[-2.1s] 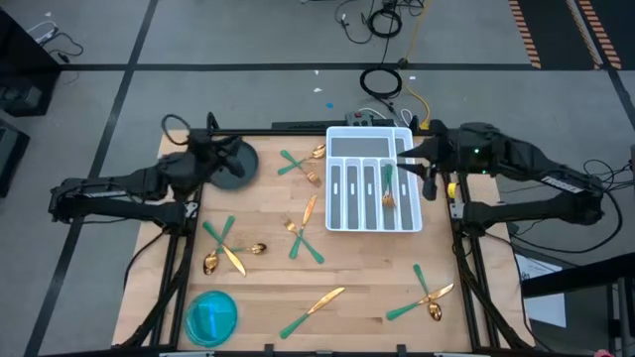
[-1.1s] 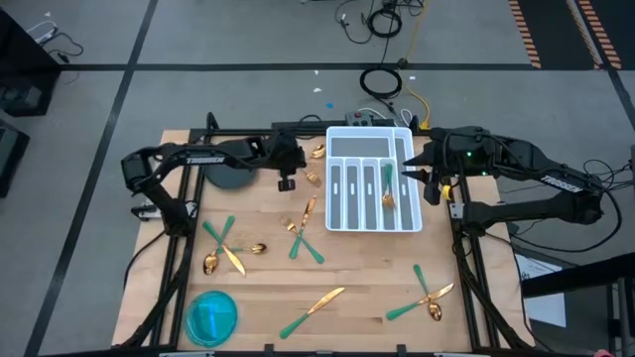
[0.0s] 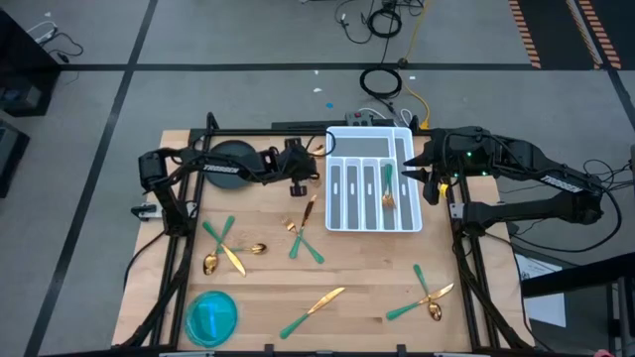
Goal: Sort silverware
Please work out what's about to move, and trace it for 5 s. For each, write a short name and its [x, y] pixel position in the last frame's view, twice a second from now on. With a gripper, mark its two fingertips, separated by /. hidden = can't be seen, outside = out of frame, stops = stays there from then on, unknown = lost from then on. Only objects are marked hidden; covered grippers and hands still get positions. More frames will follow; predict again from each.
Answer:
green-handled gold fork: [302, 169] [302, 169] [302, 169] [302, 169] [302, 169] [302, 169] hidden hidden hidden hidden [327, 147]
robot's left gripper: [309, 162]/[310, 167] [311, 169]/[311, 176] [309, 165]/[309, 177] [307, 158]/[310, 170] [308, 164]/[308, 176] [305, 169]/[303, 181] [309, 166]/[307, 178] [311, 165]/[311, 171] [308, 170]/[308, 170] [304, 167]/[304, 168] [334, 152]/[334, 152]
robot's right gripper: [402, 173]/[404, 165] [402, 174]/[404, 164] [399, 168]/[402, 155] [392, 145]/[396, 132] [397, 147]/[402, 135] [398, 148]/[402, 135] [398, 149]/[403, 136] [399, 149]/[404, 138] [399, 150]/[404, 138] [400, 153]/[405, 141] [397, 169]/[399, 157]

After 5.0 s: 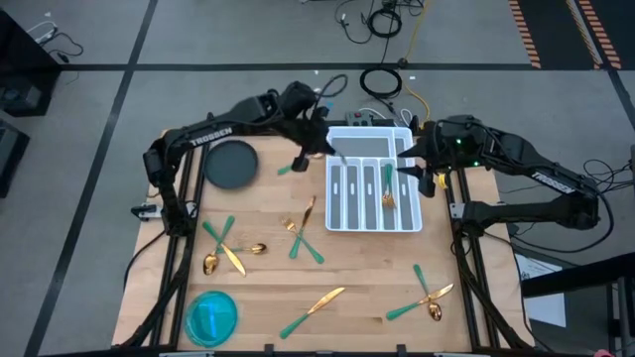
green-handled gold fork: [327, 147] [347, 155] hidden hidden [399, 107] [413, 123] [412, 150] [410, 166] [420, 159] hidden [389, 190]
robot's left gripper: [334, 152]/[334, 152] [353, 159]/[353, 159] [382, 148]/[382, 149] [391, 89]/[391, 89] [393, 83]/[394, 83] [426, 139]/[426, 139] [419, 159]/[419, 159] [420, 160]/[420, 160] [418, 153]/[417, 155] [395, 152]/[393, 153] [369, 120]/[366, 119]
robot's right gripper: [397, 169]/[399, 157] [413, 167]/[416, 155] [417, 170]/[420, 158] [432, 169]/[435, 158] [441, 160]/[446, 149] [434, 146]/[441, 132] [423, 153]/[427, 138] [409, 146]/[410, 145] [413, 145]/[413, 145] [420, 164]/[420, 164] [408, 187]/[408, 187]

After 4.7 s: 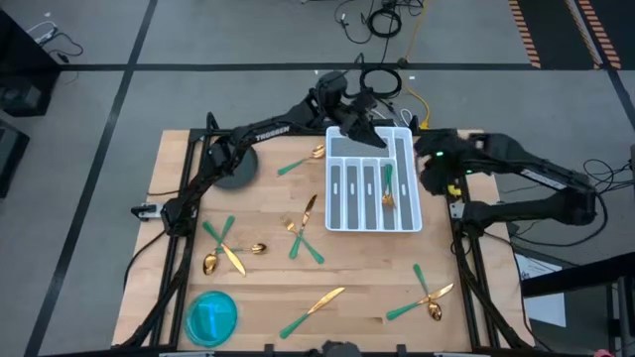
robot's left gripper: [384, 147]/[382, 147] [358, 98]/[354, 98] [330, 62]/[326, 62] [311, 37]/[307, 37] [308, 31]/[304, 31] [308, 31]/[305, 31] [308, 31]/[305, 31] [308, 31]/[305, 31] [308, 31]/[305, 31] [308, 31]/[304, 31] [302, 22]/[297, 22]
robot's right gripper: [421, 175]/[421, 175] [404, 193]/[404, 193] [395, 209]/[395, 209] [389, 212]/[389, 212] [395, 203]/[395, 203] [396, 208]/[396, 208] [393, 212]/[393, 212] [393, 214]/[389, 214] [387, 210]/[379, 208] [392, 206]/[385, 201] [371, 200]/[373, 193]

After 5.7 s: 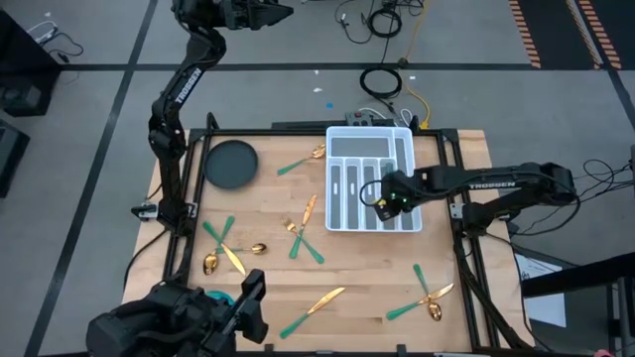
robot's left gripper: [292, 11]/[286, 12] [292, 11]/[286, 12] [292, 11]/[286, 12] [292, 11]/[286, 12] [292, 11]/[286, 11] [292, 11]/[286, 11] [292, 8]/[286, 9] [292, 6]/[286, 7] [292, 4]/[286, 4] outside [317, 46]/[316, 46]
robot's right gripper: [386, 210]/[393, 208] [386, 217]/[393, 214] [386, 219]/[392, 214] [388, 219]/[388, 219] [391, 219]/[391, 219] [406, 206]/[406, 206] [408, 195]/[408, 195] [399, 201]/[399, 201] [399, 199]/[399, 199] [401, 183]/[401, 183] [404, 176]/[404, 176]

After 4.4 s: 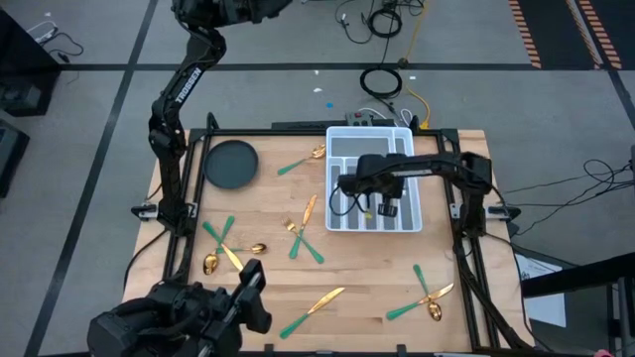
robot's left gripper: outside [310, 23]/[307, 22] [316, 74]/[316, 75] [316, 71]/[316, 72] [315, 66]/[316, 68] [316, 66]/[316, 67] [316, 64]/[316, 65] [315, 63]/[316, 65] [312, 60]/[313, 62] [308, 68]/[309, 69] [282, 124]/[284, 128]
robot's right gripper: [401, 187]/[401, 187] [404, 176]/[404, 176] [407, 182]/[407, 182] [412, 190]/[412, 190] [411, 204]/[411, 204] [411, 201]/[411, 201] [396, 200]/[396, 200] [396, 205]/[396, 204] [393, 209]/[393, 200] [391, 181]/[394, 172] [446, 156]/[451, 150]

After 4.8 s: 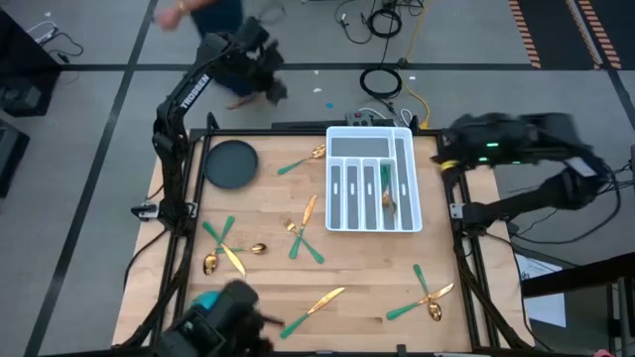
large green-handled gold spoon: [218, 247] [218, 247] [218, 247] [218, 247] [218, 247] [218, 247] [218, 247] [218, 247] [224, 247] [236, 247] [265, 202]
robot's left gripper: [282, 98]/[286, 102] [277, 160]/[278, 167] [232, 194]/[239, 197] [225, 222]/[233, 223] [215, 240]/[222, 243] [214, 250]/[222, 252] [211, 248]/[218, 250] [213, 249]/[219, 251] [214, 251]/[215, 251] [232, 253]/[233, 253] [270, 203]/[271, 203]
robot's right gripper: [432, 159]/[438, 152] [451, 156]/[456, 149] [452, 156]/[456, 149] [451, 156]/[456, 149] [451, 156]/[456, 149] [450, 160]/[454, 152] [446, 161]/[450, 154] [444, 161]/[449, 154] [444, 161]/[448, 153] [444, 161]/[448, 153] [440, 157]/[443, 149]

